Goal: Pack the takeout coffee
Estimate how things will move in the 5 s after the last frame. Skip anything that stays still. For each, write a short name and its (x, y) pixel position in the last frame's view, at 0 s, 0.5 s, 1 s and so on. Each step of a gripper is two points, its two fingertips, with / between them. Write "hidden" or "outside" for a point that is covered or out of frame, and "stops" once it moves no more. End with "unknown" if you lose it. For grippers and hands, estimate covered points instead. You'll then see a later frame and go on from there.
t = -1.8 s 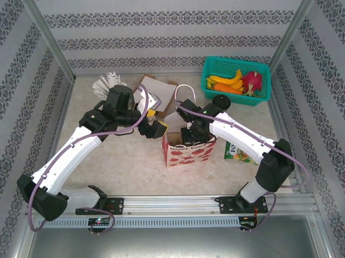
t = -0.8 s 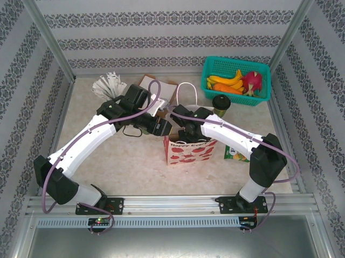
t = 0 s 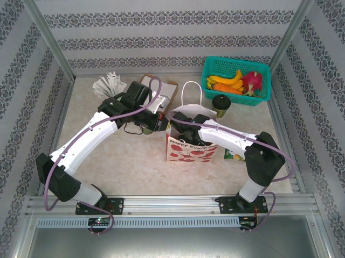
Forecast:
red and white paper bag: (192, 133) (194, 135) (194, 136) (193, 138) (193, 140) (190, 143) (191, 138) (193, 134) stops
brown cardboard cup carrier: (190, 141) (192, 144) (192, 145) (192, 146) (191, 147) (190, 150) (190, 145) (190, 142) stops
robot's left gripper: (169, 126)/(169, 127) (169, 126)/(170, 126) (169, 126)/(169, 126) (169, 126)/(169, 126) (167, 125)/(168, 125) (167, 125)/(167, 125) (167, 122)/(167, 122) (167, 120)/(167, 120) (168, 120)/(168, 120) (168, 120)/(168, 120) (170, 118)/(170, 118)
robot's right gripper: (186, 148)/(194, 147) (186, 143)/(188, 143) (188, 154)/(188, 153) (187, 155)/(189, 155) (180, 146)/(187, 143) (174, 136)/(182, 133) (175, 133)/(187, 130) (184, 121)/(201, 122) (191, 116)/(208, 116) (185, 126)/(195, 120) (177, 140)/(183, 134)

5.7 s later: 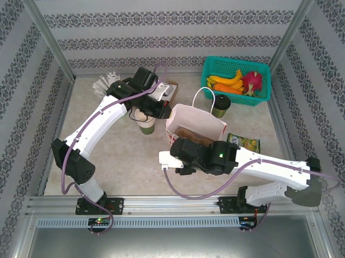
robot's left gripper: (170, 116)/(170, 116) (170, 116)/(170, 116) (171, 117)/(171, 117) (171, 117)/(171, 117) (170, 117)/(170, 117) (170, 117)/(170, 117) (170, 117)/(170, 117) (170, 117)/(171, 117) (170, 117)/(171, 117) (168, 115)/(169, 115) (146, 100)/(161, 103)
robot's right gripper: (177, 163)/(176, 151) (186, 168)/(182, 156) (187, 167)/(182, 154) (187, 155)/(189, 136) (189, 145)/(199, 122) (191, 134)/(206, 114) (209, 109)/(229, 98) (204, 111)/(215, 99) (203, 112)/(207, 104) (204, 115)/(204, 115) (208, 119)/(209, 119)

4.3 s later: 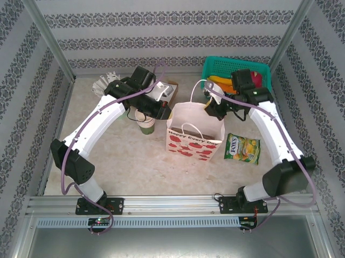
red and white paper bag: (195, 130) (191, 127) (190, 131) (186, 133) (177, 132) stops
brown cardboard cup carrier: (192, 139) (191, 133) (188, 136) (184, 138) (175, 139) stops
robot's left gripper: (171, 117)/(171, 117) (154, 105)/(163, 108) (139, 96)/(157, 98) (144, 100)/(161, 101) (154, 100)/(168, 106) (154, 100)/(168, 105) (151, 97)/(167, 102) (142, 89)/(160, 93) (133, 88)/(152, 88) (131, 85)/(151, 84) (131, 83)/(151, 83)
robot's right gripper: (204, 110)/(205, 109) (207, 117)/(208, 117) (204, 121)/(205, 121) (197, 124)/(198, 124) (190, 122)/(191, 123) (185, 120)/(190, 120) (184, 115)/(205, 112) (215, 101)/(237, 104) (219, 106)/(239, 109) (215, 100)/(233, 103) (216, 100)/(233, 104)

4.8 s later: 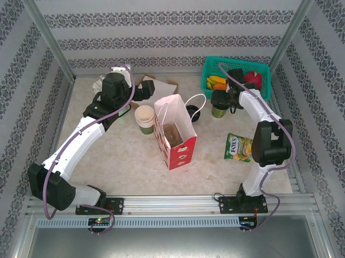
green coffee cup with black lid: (220, 106) (220, 106) (219, 110) (215, 124) (212, 134) stops
robot's right gripper: (216, 101)/(234, 104) (215, 101)/(232, 105) (216, 103)/(229, 107) (208, 120)/(222, 123) (206, 131)/(221, 134) (204, 131)/(223, 134) (203, 131)/(222, 133) (202, 133)/(222, 134) stops

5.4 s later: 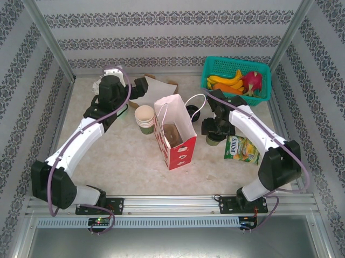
red and white paper bag: (175, 131) (175, 131) (175, 131) (176, 131) (178, 129) (178, 131) (178, 129) (181, 128) (181, 129) stops
green coffee cup with black lid: (215, 135) (223, 139) (227, 141) (228, 141) (229, 138) (227, 124) (215, 116) (195, 115) (182, 121) (185, 123) (186, 127)
brown cardboard cup carrier: (174, 138) (174, 138) (174, 138) (174, 138) (175, 137) (176, 139) (177, 138) (178, 136) (179, 137) stops
robot's left gripper: (125, 83)/(143, 80) (141, 73)/(159, 74) (161, 84)/(170, 92) (167, 93)/(172, 99) (169, 96)/(169, 97) (170, 99)/(170, 100) (168, 96)/(168, 96) (171, 96)/(171, 96) (172, 96)/(172, 96) stops
robot's right gripper: (207, 134)/(225, 134) (217, 137)/(236, 138) (219, 138)/(238, 139) (220, 139)/(240, 139) (222, 137)/(242, 137) (222, 121)/(243, 121) (212, 113)/(233, 110) (187, 115)/(206, 109) (172, 122)/(189, 116) (176, 123)/(193, 120) (181, 125)/(199, 120)

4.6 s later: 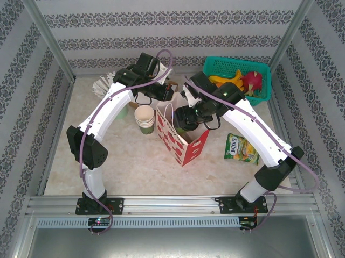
red and white paper bag: (182, 129) (183, 130) (184, 132) (187, 132) (185, 135) stops
green coffee cup with black lid: (187, 124) (186, 127) (186, 131) (191, 134) (188, 139) (189, 139) (189, 139) (188, 139) (187, 139) hidden hidden
robot's left gripper: (172, 96)/(172, 97) (174, 96)/(174, 96) (174, 96)/(174, 96) (176, 97)/(176, 97) (177, 99)/(177, 99) (170, 102)/(176, 107) (171, 104)/(172, 105) stops
robot's right gripper: (177, 123)/(195, 120) (181, 126)/(199, 121) (177, 131)/(194, 125) (182, 135)/(199, 128) (179, 142)/(195, 133) (182, 139)/(198, 132) (182, 139)/(198, 132) (180, 141)/(196, 134) (179, 138)/(195, 131) (183, 143)/(199, 136) (186, 147)/(202, 140)

